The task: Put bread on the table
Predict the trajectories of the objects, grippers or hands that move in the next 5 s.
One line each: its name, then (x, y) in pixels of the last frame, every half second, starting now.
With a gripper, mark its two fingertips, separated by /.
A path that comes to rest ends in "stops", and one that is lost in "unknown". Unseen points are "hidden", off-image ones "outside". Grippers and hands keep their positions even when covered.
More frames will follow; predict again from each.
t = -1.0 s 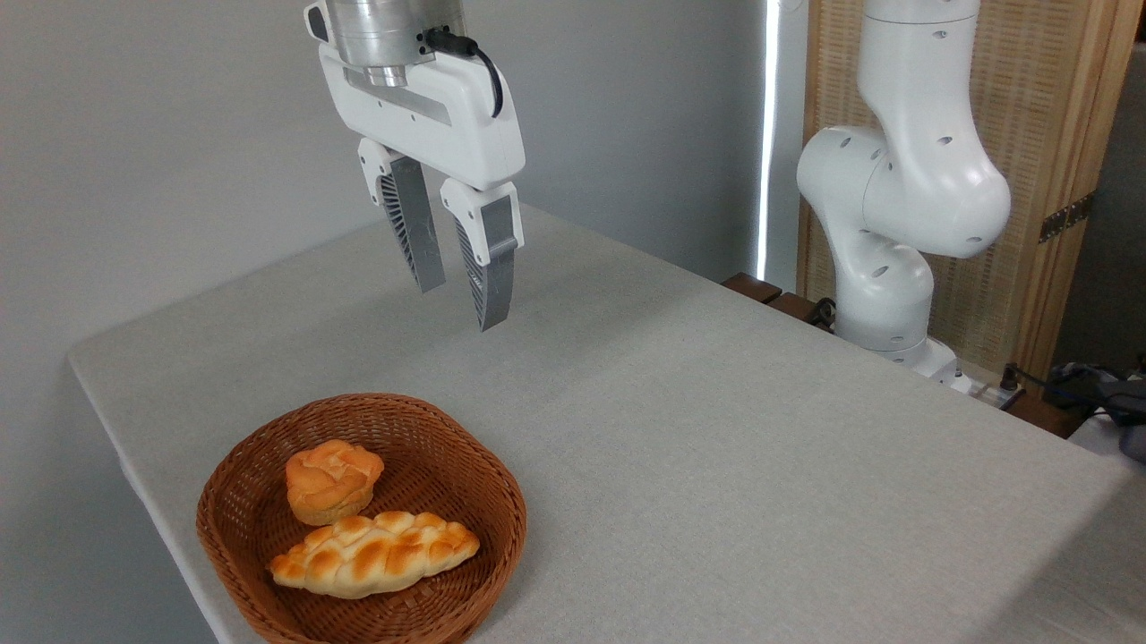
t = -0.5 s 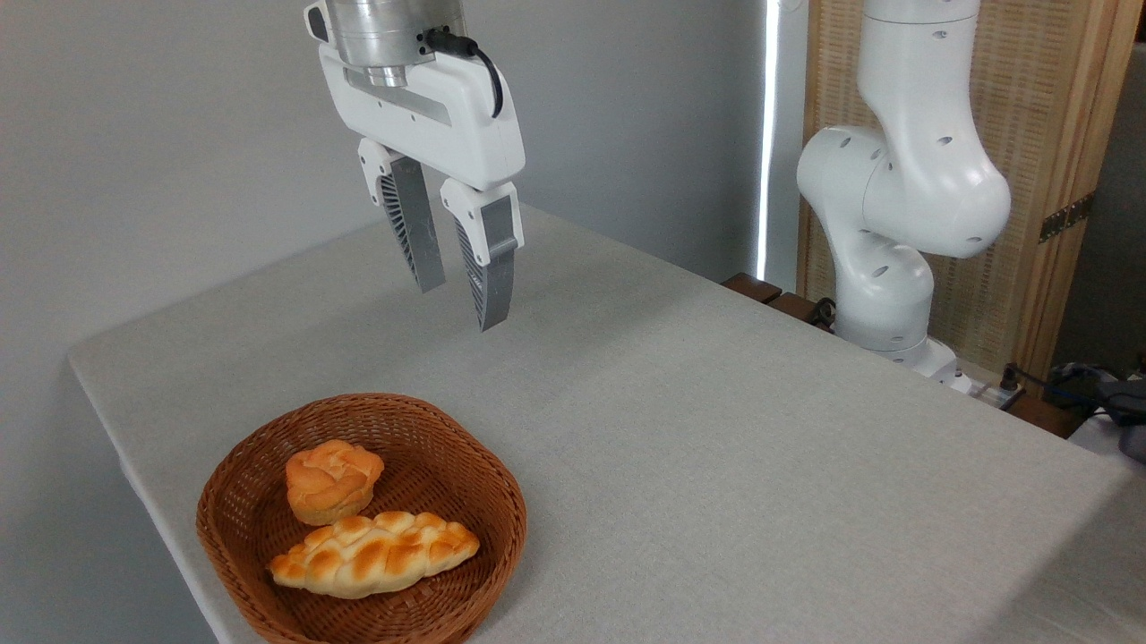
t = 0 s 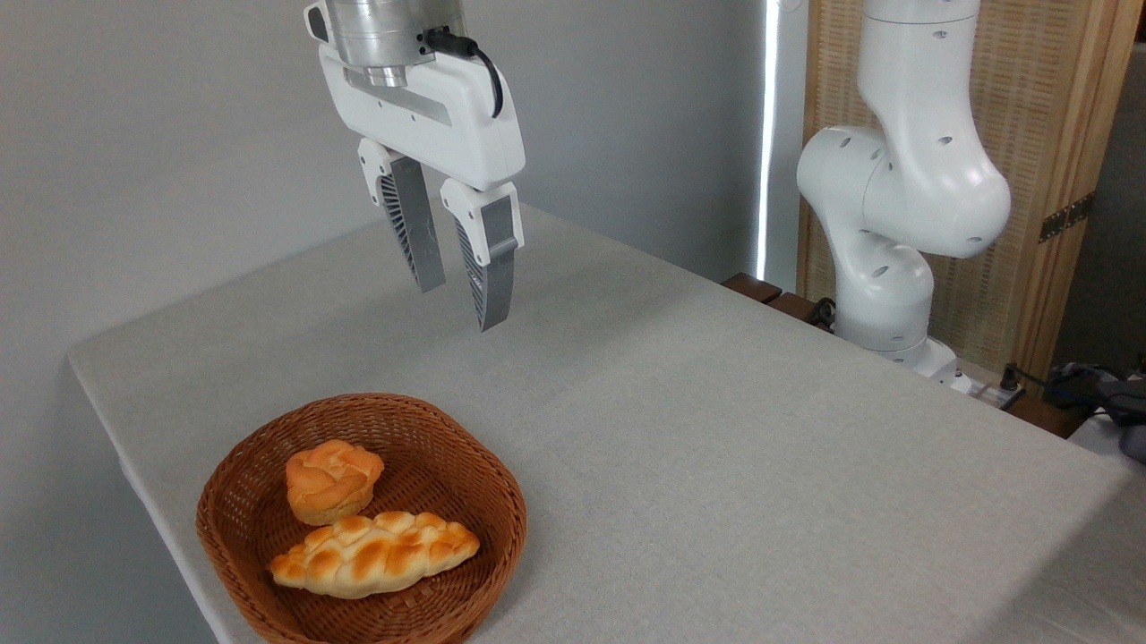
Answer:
robot gripper: (492, 326)/(432, 286) (492, 326)/(432, 286) (489, 326)/(429, 286) (434, 369)/(397, 324) (365, 422)/(358, 371) (321, 472)/(338, 415) (317, 502)/(343, 442) (317, 514)/(347, 448) (321, 519)/(347, 453) (324, 510)/(342, 465) (310, 483)/(328, 440)

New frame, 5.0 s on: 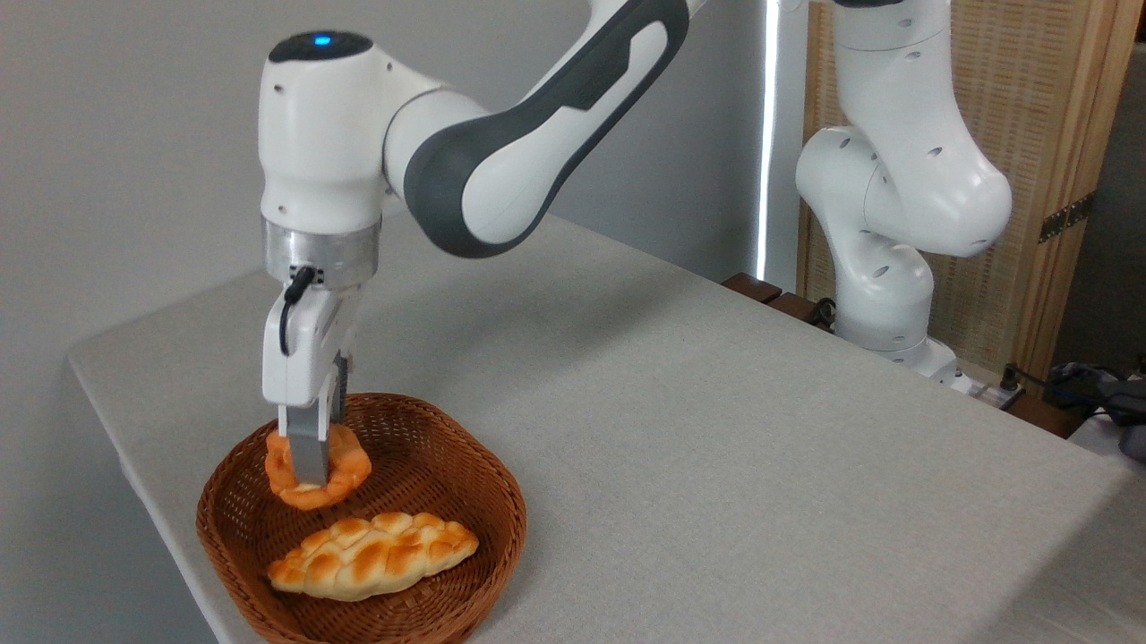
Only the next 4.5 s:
round orange bread roll: (317, 465) (421, 391) (488, 371) (512, 380) (514, 397) (518, 404) (523, 399) stops
robot gripper: (310, 483)/(328, 440) (419, 408)/(425, 372) (486, 389)/(489, 354) (510, 399)/(515, 362) (508, 414)/(516, 371) (503, 400)/(501, 352) (489, 357)/(460, 311) (482, 324)/(434, 282) (480, 312)/(425, 275) (473, 311)/(415, 274)

